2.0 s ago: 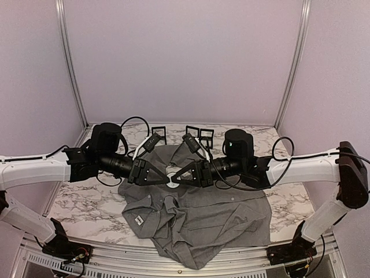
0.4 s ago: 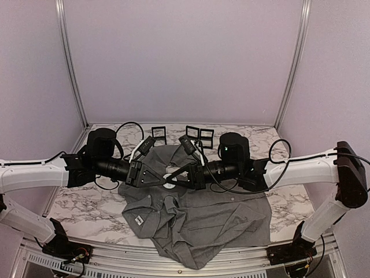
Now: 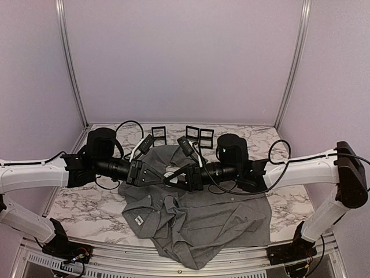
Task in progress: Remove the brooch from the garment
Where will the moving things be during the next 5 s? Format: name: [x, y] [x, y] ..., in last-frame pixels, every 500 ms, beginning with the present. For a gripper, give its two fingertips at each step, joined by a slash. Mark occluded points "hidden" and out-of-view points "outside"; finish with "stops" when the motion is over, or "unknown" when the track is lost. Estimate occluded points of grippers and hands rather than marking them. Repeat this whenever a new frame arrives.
round blue brooch with white back: [171, 179] [171, 168] [164, 146] [165, 149] [166, 153] [166, 156] [166, 155] [167, 156] [172, 153] [178, 149] [193, 144]
robot's left gripper: [166, 181]/[166, 181] [166, 169]/[166, 169] [160, 149]/[160, 149] [159, 148]/[159, 148] [164, 159]/[164, 159] [165, 161]/[165, 161] [165, 160]/[165, 160] [167, 162]/[167, 162] [164, 159]/[167, 167] [151, 153]/[164, 172] [128, 145]/[149, 159]
robot's right gripper: [165, 182]/[167, 180] [173, 162]/[178, 159] [180, 144]/[186, 146] [179, 139]/[184, 143] [176, 148]/[181, 151] [173, 153]/[177, 156] [172, 153]/[174, 155] [172, 155]/[173, 155] [172, 154]/[172, 154] [183, 147]/[183, 147] [198, 142]/[198, 142]

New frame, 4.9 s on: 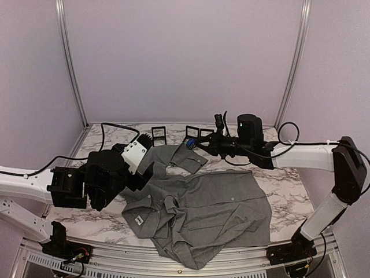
round blue brooch with white back: [191, 144] [205, 147] [206, 139] [206, 138] [207, 136] [207, 137] stops
robot's left gripper: [132, 147]/[153, 163] [114, 147]/[133, 151] [114, 161]/[129, 163] [114, 164]/[127, 166] [115, 165]/[128, 167] [116, 165]/[129, 167] [117, 165]/[130, 167] [117, 165]/[130, 167] [118, 165]/[131, 167] [120, 167]/[132, 168] [126, 176]/[136, 175]
robot's right gripper: [196, 143]/[196, 143] [208, 145]/[208, 145] [208, 137]/[208, 137] [208, 138]/[208, 138] [210, 135]/[210, 135] [209, 136]/[209, 136] [209, 139]/[209, 139] [208, 138]/[210, 141] [208, 137]/[212, 141] [209, 137]/[214, 142] [200, 144]/[208, 148]

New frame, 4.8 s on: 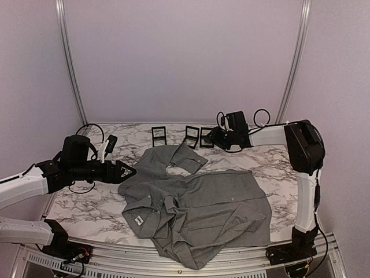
round reddish brooch with white back: [174, 221] [174, 221] [174, 221] [173, 220] [172, 220] [171, 220] [166, 216] [162, 212] [159, 209] [156, 209] [154, 208]
gray button-up shirt: [194, 206] [194, 206] [194, 206] [194, 206] [194, 206] [194, 206] [192, 205] [189, 204] [188, 203] stops
robot's left gripper: [124, 171]/[135, 171] [140, 198]/[150, 199] [143, 213]/[156, 216] [148, 216]/[154, 217] [148, 214]/[155, 215] [145, 217]/[156, 219] [148, 221]/[148, 221] [131, 202]/[131, 202] [129, 190]/[135, 190] [142, 202]/[149, 203] [147, 209]/[154, 210]
robot's right gripper: [206, 138]/[212, 142] [188, 171]/[197, 172] [177, 201]/[188, 200] [182, 215]/[192, 213] [178, 223]/[187, 221] [177, 219]/[177, 219] [169, 211]/[169, 211] [167, 209]/[167, 209] [164, 206]/[164, 206] [160, 207]/[160, 207] [157, 205]/[157, 205]

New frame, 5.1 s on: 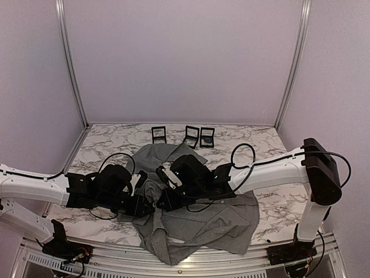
robot's left gripper: [147, 210]/[154, 211] [150, 208]/[153, 208] [152, 206]/[152, 206] [152, 203]/[152, 203] [154, 201]/[154, 201] [155, 201]/[155, 201] [154, 202]/[157, 202] [153, 202]/[160, 203] [153, 203]/[160, 205] [153, 204]/[160, 206] [154, 201]/[154, 201]
robot's right gripper: [157, 205]/[157, 205] [157, 205]/[157, 205] [158, 205]/[158, 205] [159, 205]/[160, 205] [153, 208]/[165, 203] [157, 212]/[169, 206] [163, 210]/[163, 210] [163, 210]/[163, 210] [161, 208]/[161, 208] stops

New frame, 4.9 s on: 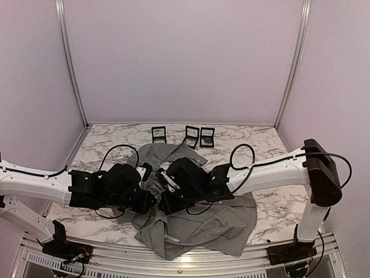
round reddish brooch with white back: [157, 202] [157, 201] [158, 197] [161, 199] [161, 197] [160, 200] [161, 204] [166, 206] [167, 208] stops
robot's left gripper: [153, 201]/[156, 202] [155, 201]/[155, 201] [157, 199]/[157, 199] [162, 201]/[162, 201] [159, 197]/[159, 197] [158, 199]/[158, 199] [158, 204]/[158, 204] [164, 207]/[164, 207] [166, 209]/[166, 209] stops
robot's right gripper: [159, 207]/[159, 207] [162, 204]/[162, 204] [166, 205]/[168, 204] [169, 203]/[176, 198] [166, 207]/[174, 201] [167, 210]/[168, 210] [169, 207]/[169, 207] [174, 209]/[178, 207] [173, 203]/[182, 199] [171, 211]/[179, 208] [170, 209]/[177, 206]

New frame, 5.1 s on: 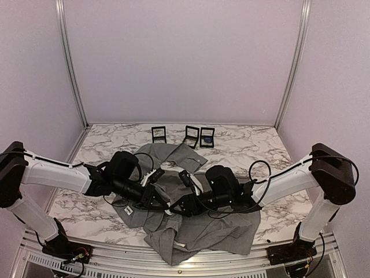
round reddish brooch with white back: [169, 209] [168, 209] [168, 208] [167, 207] [167, 206] [166, 203] [165, 200] [164, 198] [169, 196] [173, 194] [174, 193]
robot's left gripper: [168, 208]/[168, 208] [167, 209]/[167, 209] [167, 208]/[167, 208] [167, 207]/[167, 207] [165, 206]/[165, 206] [163, 203]/[163, 203] [162, 200]/[162, 200] [162, 198]/[162, 198] [165, 196]/[165, 196] [170, 194]/[170, 194] [171, 193]/[171, 193]
robot's right gripper: [170, 209]/[177, 207] [170, 208]/[175, 207] [170, 207]/[173, 206] [169, 207]/[172, 206] [169, 206]/[172, 205] [172, 211]/[175, 209] [170, 210]/[178, 206] [170, 198]/[177, 193] [171, 192]/[173, 188] [173, 191]/[173, 189] [175, 191]/[175, 190]

